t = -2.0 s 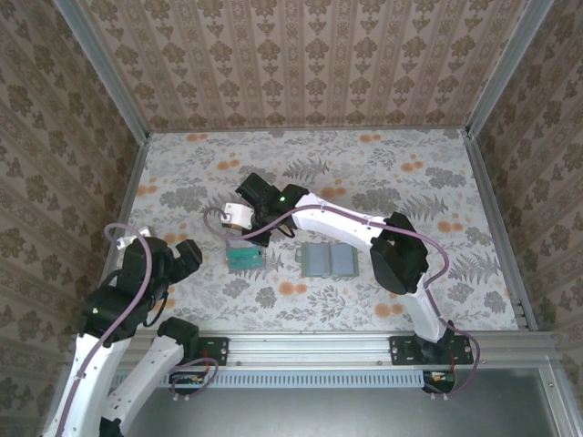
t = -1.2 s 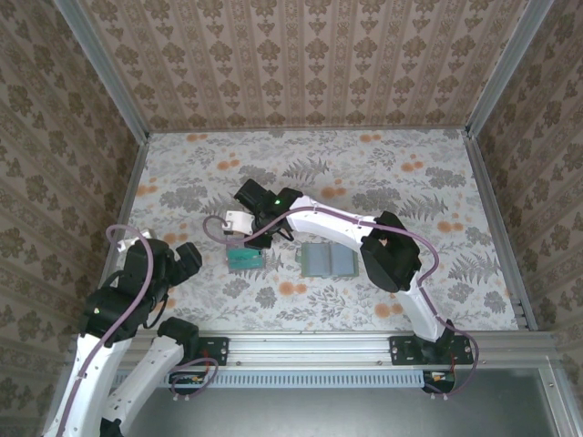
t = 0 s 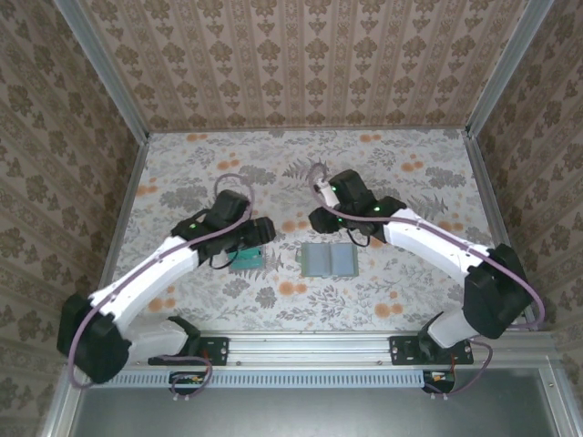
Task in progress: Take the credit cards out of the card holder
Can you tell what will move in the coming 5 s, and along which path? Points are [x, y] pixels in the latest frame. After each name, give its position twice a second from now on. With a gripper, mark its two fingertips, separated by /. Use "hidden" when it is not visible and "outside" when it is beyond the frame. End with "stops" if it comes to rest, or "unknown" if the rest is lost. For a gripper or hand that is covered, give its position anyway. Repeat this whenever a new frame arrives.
robot's left gripper: [245, 239]/[269, 232] [301, 238]/[314, 237] [308, 252]/[319, 250] [308, 256]/[318, 255] [311, 257]/[325, 256] [314, 256]/[329, 256] [317, 255]/[331, 255] [329, 253]/[342, 254] [310, 255]/[324, 255] [309, 258]/[322, 258] [315, 258]/[330, 258]
robot's right gripper: [312, 219]/[323, 214] [349, 243]/[358, 243] [351, 257]/[360, 258] stops

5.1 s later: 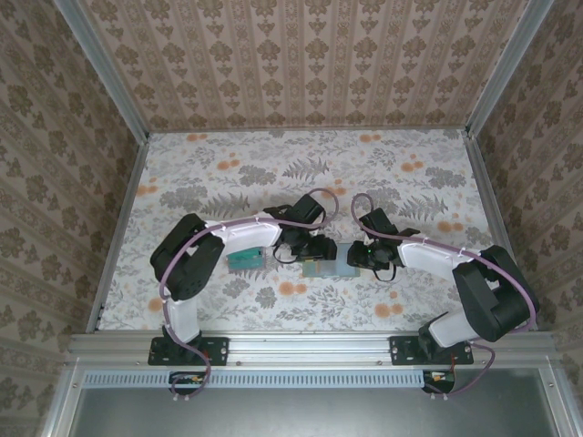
robot's left gripper: [317, 259]/[332, 258] [328, 255]/[342, 254] [322, 257]/[337, 257] [310, 260]/[325, 260] [309, 262]/[325, 262] [317, 261]/[333, 261] [323, 258]/[340, 258] [322, 257]/[343, 257] [310, 256]/[320, 256] [310, 258]/[317, 258] [311, 262]/[317, 262]
robot's right gripper: [351, 260]/[360, 262] [356, 252]/[366, 254] [357, 259]/[367, 262] [353, 262]/[363, 264] [352, 261]/[362, 264] [352, 261]/[361, 264] [352, 261]/[361, 264] [357, 254]/[370, 258] [343, 250]/[350, 252] [333, 258]/[338, 259] [333, 259]/[337, 260]

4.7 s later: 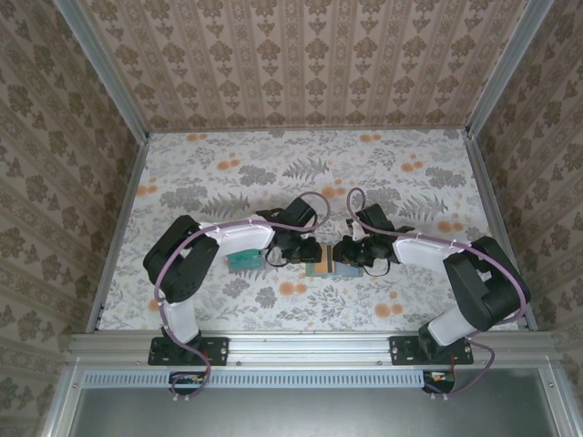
orange card with black stripe: [323, 259] [325, 259] [326, 259] [328, 258] [328, 258] [327, 258] [333, 260] [337, 260] [335, 260] [342, 257] [353, 249]
robot's right gripper: [333, 258]/[337, 259] [333, 260]/[337, 262] [336, 260]/[336, 261] [344, 259]/[345, 259] [336, 254]/[342, 256] [334, 256]/[337, 257] [341, 260]/[342, 260] [344, 260]/[348, 262] [342, 261]/[345, 262] [349, 258]/[350, 258] [360, 252]/[360, 252]

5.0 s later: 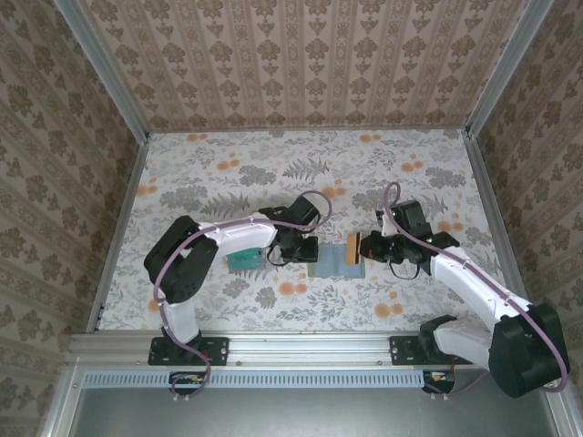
orange card with black stripe: [353, 249] [324, 228] [271, 218] [261, 221] [250, 225] [243, 227] [243, 228] hidden hidden hidden hidden
robot's left gripper: [310, 260]/[312, 260] [266, 232]/[290, 228] [199, 248]/[231, 234] [178, 269]/[210, 253] [175, 272]/[208, 256] [175, 273]/[207, 256] [188, 262]/[221, 247] [226, 244]/[257, 233] [274, 242]/[300, 237] [310, 248]/[325, 247] [312, 258]/[326, 257]
robot's right gripper: [359, 250]/[360, 250] [327, 227]/[327, 227] [279, 217]/[279, 217] [248, 222]/[248, 221] [250, 225]/[250, 224] [249, 228]/[251, 221] [263, 217]/[269, 207] [303, 216]/[314, 210] [349, 231]/[357, 231] [360, 262]/[367, 263] [360, 267]/[367, 268]

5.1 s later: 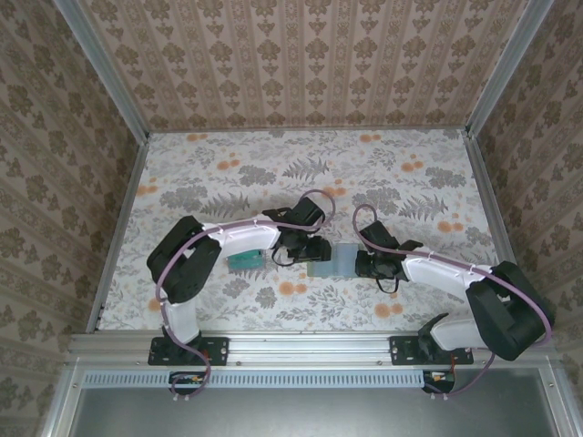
robot's left gripper: [312, 259]/[326, 259] [315, 261]/[329, 260] [316, 260]/[338, 259] [326, 257]/[347, 256] [337, 253]/[356, 253] [334, 257]/[347, 257] [311, 257]/[311, 257] [312, 260]/[312, 260] stops
robot's right gripper: [360, 267]/[366, 268] [360, 267]/[366, 268] [360, 267]/[366, 268] [360, 267]/[366, 268] [367, 256]/[373, 257] [368, 258]/[374, 260] [342, 252]/[346, 253] [334, 255]/[338, 256] [332, 260]/[337, 261] [334, 260]/[334, 260] [340, 261]/[341, 261]

